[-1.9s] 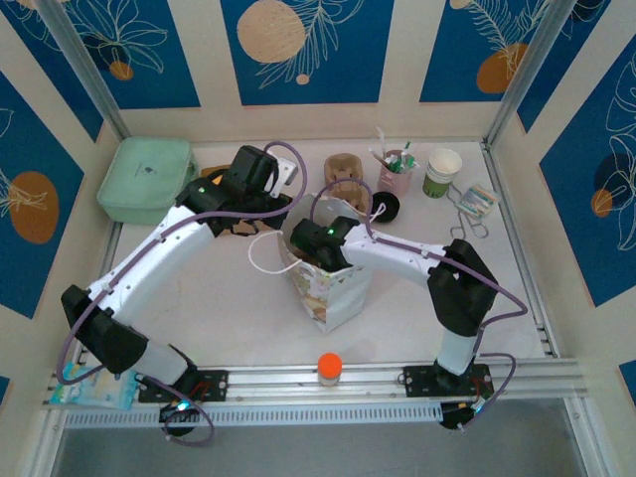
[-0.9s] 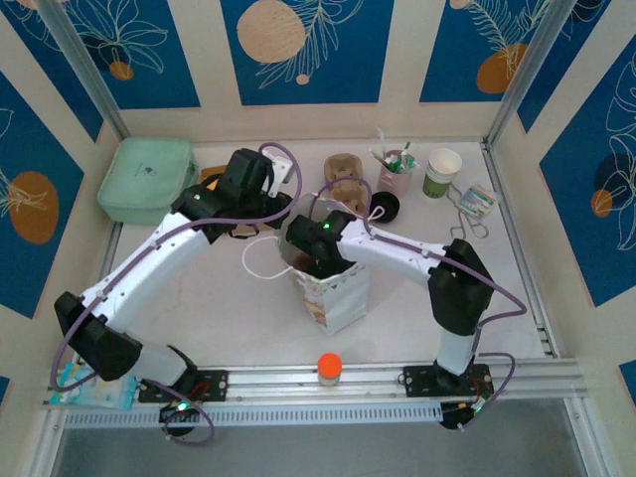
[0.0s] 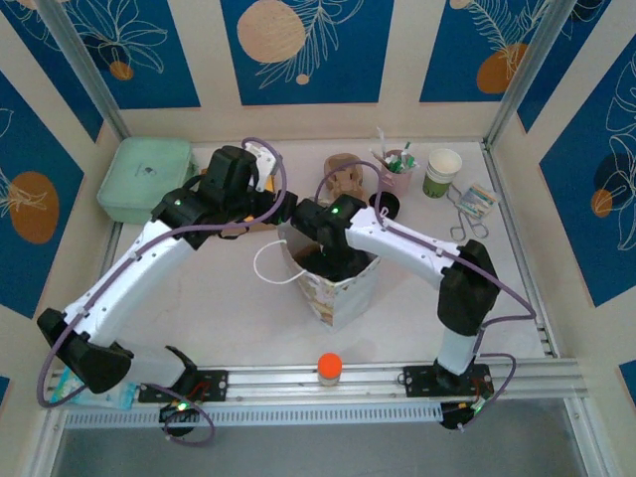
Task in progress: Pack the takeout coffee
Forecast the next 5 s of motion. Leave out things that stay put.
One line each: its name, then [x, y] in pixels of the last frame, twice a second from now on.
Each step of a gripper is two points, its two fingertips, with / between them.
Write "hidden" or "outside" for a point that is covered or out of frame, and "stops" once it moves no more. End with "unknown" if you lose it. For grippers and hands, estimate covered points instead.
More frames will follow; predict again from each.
patterned white paper bag: [329, 264] [329, 264] [330, 264] [330, 264] [330, 264] [330, 264] [332, 263] [343, 259] [364, 255] [373, 253] [370, 251]
coffee cup with black lid: hidden hidden hidden [340, 283] [340, 283] [340, 283] [341, 284] [347, 282] [362, 278] [368, 276] [367, 275]
brown pulp cup carrier: [325, 271] [326, 271] [326, 271] [327, 271] [327, 271] [328, 271] [330, 270] [341, 267] [359, 265] [366, 263] [365, 262]
robot's left gripper: [259, 186]/[291, 199] [262, 187]/[295, 201] [258, 185]/[292, 199] [247, 196]/[282, 205] [238, 222]/[267, 222] [257, 229]/[281, 225] [268, 226]/[290, 223] [275, 212]/[298, 211] [269, 213]/[295, 213] [265, 216]/[291, 216] [263, 215]/[290, 215]
robot's right gripper: [319, 284]/[356, 274] [311, 269]/[350, 256] [309, 255]/[349, 241] [324, 233]/[363, 219] [338, 227]/[372, 218] [341, 230]/[365, 223] [348, 230]/[354, 228] [369, 231]/[370, 231] [395, 235]/[396, 235] [404, 235]/[405, 235] [395, 232]/[406, 233]

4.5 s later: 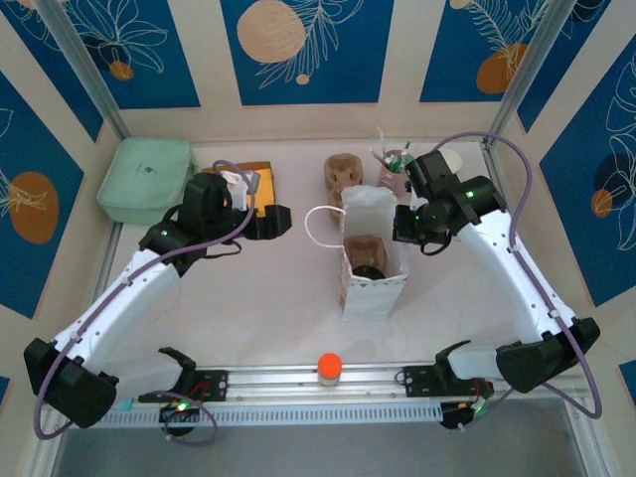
robot's left gripper: [265, 215]/[291, 216] [263, 215]/[290, 215] [261, 210]/[289, 213] [253, 206]/[282, 212] [246, 218]/[276, 223] [245, 235]/[275, 239] [243, 234]/[272, 238] [242, 236]/[271, 240] stops
robot's right gripper: [404, 235]/[405, 235] [395, 232]/[406, 233] [381, 224]/[421, 227] [392, 213]/[434, 214] [419, 183]/[459, 193] [426, 152]/[449, 161] [417, 136]/[434, 141] [403, 145]/[417, 149] [408, 149]/[412, 150] [409, 147]/[411, 147] [410, 144]/[415, 144]

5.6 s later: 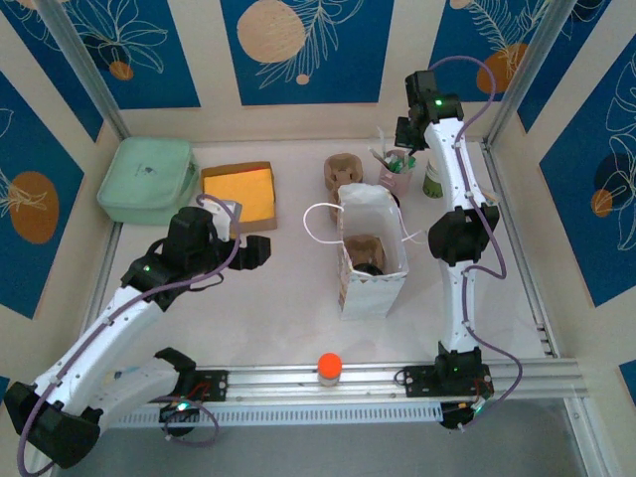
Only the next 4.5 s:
green wrapped straw: [402, 163] [404, 151] [404, 138] [401, 145] [395, 166] [384, 189] [370, 207] [362, 219] [358, 227] [355, 233]
robot's right gripper: [412, 143]/[414, 143] [417, 129]/[418, 129] [419, 123]/[420, 123] [423, 126]/[424, 126] [428, 155]/[430, 155] [412, 187]/[414, 186] [394, 196]/[395, 196] [376, 203]/[378, 203] [369, 208]/[371, 207] [364, 212]/[372, 210]

